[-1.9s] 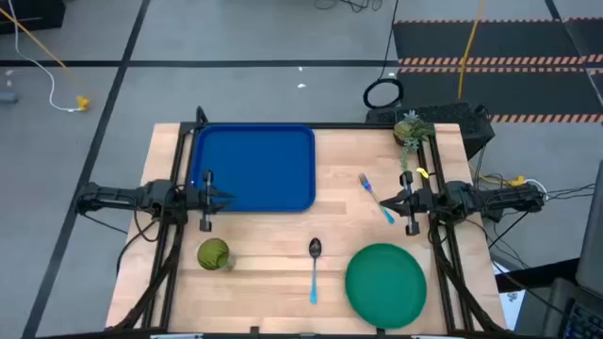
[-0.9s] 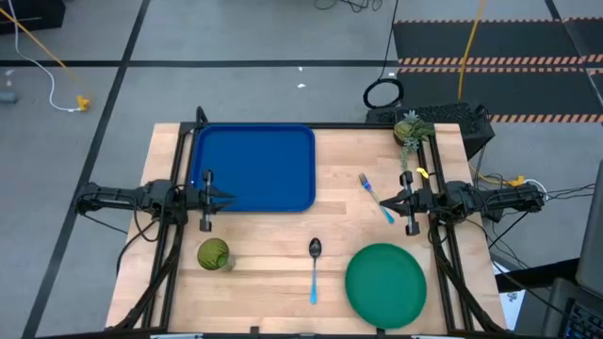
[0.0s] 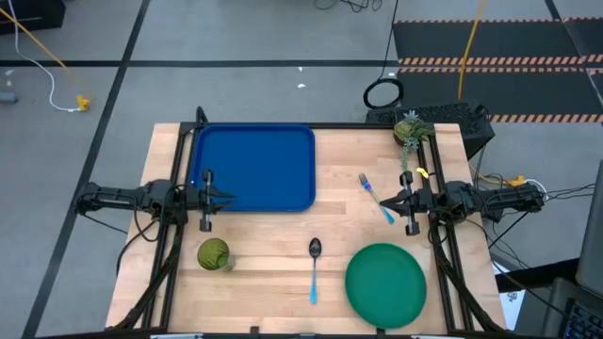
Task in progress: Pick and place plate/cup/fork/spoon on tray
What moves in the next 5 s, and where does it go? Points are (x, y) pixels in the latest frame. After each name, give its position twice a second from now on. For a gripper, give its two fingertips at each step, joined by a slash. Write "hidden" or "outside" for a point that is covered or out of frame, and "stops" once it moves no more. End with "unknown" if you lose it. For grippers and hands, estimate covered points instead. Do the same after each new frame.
robot's left gripper: (236, 198)/(236, 203) (236, 198)/(236, 203) (236, 198)/(236, 203) (236, 198)/(236, 203) (236, 198)/(236, 203) (236, 198)/(236, 203) (236, 198)/(236, 202) (235, 197)/(235, 201) (232, 193)/(231, 197) (221, 189)/(219, 193) (233, 225)/(230, 230)
robot's right gripper: (381, 204)/(381, 204) (381, 204)/(381, 204) (382, 202)/(382, 202) (415, 187)/(415, 187) (413, 172)/(413, 172) (401, 159)/(401, 159) (382, 162)/(382, 162) (359, 176)/(359, 176) (349, 182)/(349, 182) (338, 206)/(338, 206) (338, 212)/(338, 212)

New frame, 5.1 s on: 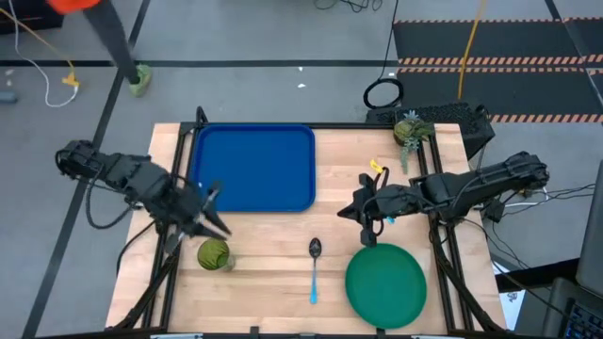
green textured cup: (215, 255) (215, 255) (215, 255) (215, 255) (215, 255) (215, 255) (215, 254) (217, 250) (223, 244) (228, 231) (226, 201)
robot's left gripper: (232, 237)/(229, 242) (228, 288)/(226, 293) (226, 295)/(225, 300) (223, 271)/(223, 276) (218, 258)/(219, 269) (219, 259)/(220, 271) (216, 260)/(216, 272) (216, 265)/(216, 265) (222, 258)/(222, 259) (228, 247)/(228, 247) (226, 214)/(226, 215)
robot's right gripper: (338, 214)/(338, 214) (339, 226)/(339, 226) stops

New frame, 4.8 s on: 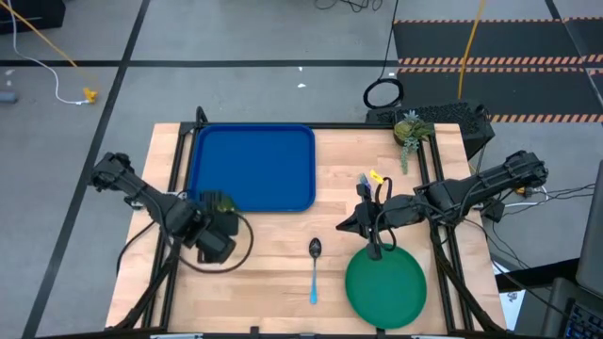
green textured cup: (225, 213) (227, 184) (222, 155) (216, 133) (213, 128) (211, 130) (209, 129) stops
robot's left gripper: (223, 224)/(223, 225) (228, 193)/(228, 193) (220, 159)/(220, 160) (218, 137)/(219, 138) (213, 137)/(214, 138) (210, 140)/(210, 140) (211, 136)/(211, 136) (211, 134)/(212, 135) (211, 134)/(211, 134) (210, 132)/(212, 135) (208, 129)/(210, 132)

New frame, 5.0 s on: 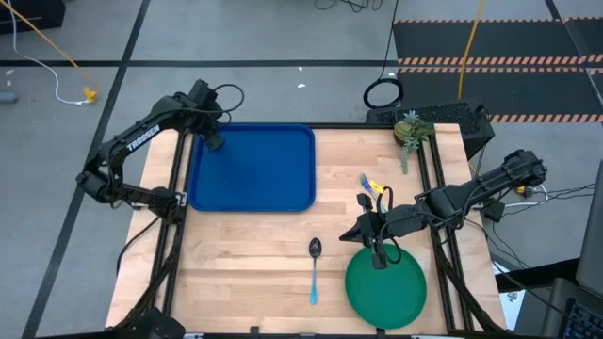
green round plate: (385, 285) (385, 285) (385, 285) (385, 285) (385, 285) (385, 285) (385, 285) (385, 285) (385, 284) (383, 277) (376, 260)
robot's left gripper: (208, 129)/(210, 132) (206, 125)/(210, 130) (200, 121)/(207, 126) (218, 146)/(223, 152) (233, 177)/(236, 185) (247, 196)/(250, 205) (255, 199)/(258, 208) stops
robot's right gripper: (341, 238)/(341, 238) (341, 238)/(341, 238) (341, 238)/(341, 238) (341, 238)/(341, 238) (358, 276)/(358, 276) (381, 319)/(381, 319) (401, 337)/(400, 334) (400, 337)/(396, 328) (397, 327)/(395, 321) (397, 319)/(396, 318) (386, 298)/(386, 298)

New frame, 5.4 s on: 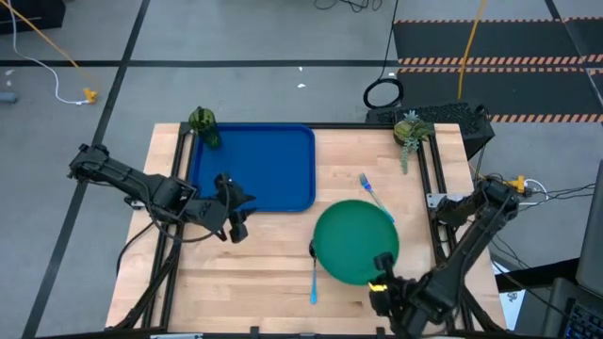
green round plate: (356, 242) (328, 223) (290, 206) (262, 188) (248, 172) (241, 162) (244, 160) (244, 163) (244, 167) stops
robot's left gripper: (257, 199)/(260, 208) (259, 198)/(262, 208) (258, 204)/(261, 214) (257, 194)/(260, 204) (258, 177)/(263, 186) (254, 170)/(260, 178) stops
robot's right gripper: (369, 281)/(369, 281) (345, 258)/(345, 258) (310, 239)/(310, 239) (283, 212)/(283, 212) (266, 194)/(266, 194) (258, 189)/(258, 189) (259, 186)/(259, 186) (260, 190)/(260, 190) (259, 195)/(259, 195) stops

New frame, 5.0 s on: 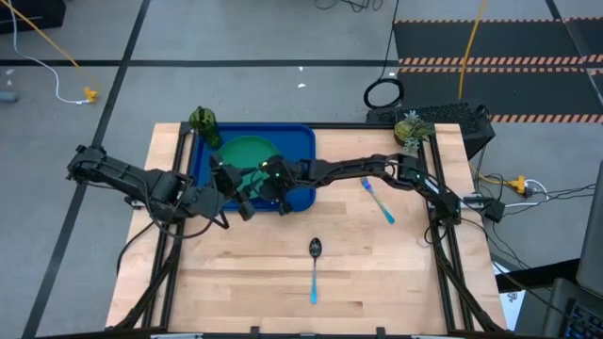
blue-handled fork: (377, 199) (377, 199) (377, 199) (377, 199) (377, 199) (377, 199) (376, 199) (373, 202) (365, 200) (346, 193) (327, 186)
robot's left gripper: (257, 169)/(263, 178) (261, 183)/(265, 193) (259, 193)/(263, 204) (264, 200)/(268, 210) (272, 200)/(276, 210) (272, 200)/(277, 209) (272, 199)/(276, 209) (272, 200)/(277, 210) (272, 200)/(277, 210) (272, 200)/(277, 210) (292, 210)/(296, 223)
robot's right gripper: (258, 197)/(257, 195) (270, 199)/(270, 197) (298, 210)/(298, 208) (348, 199)/(348, 197) (368, 195)/(373, 190) (367, 196)/(375, 188) (366, 198)/(373, 192) (368, 198)/(369, 197) (355, 197)/(356, 197) (328, 185)/(328, 185) (325, 183)/(325, 183)

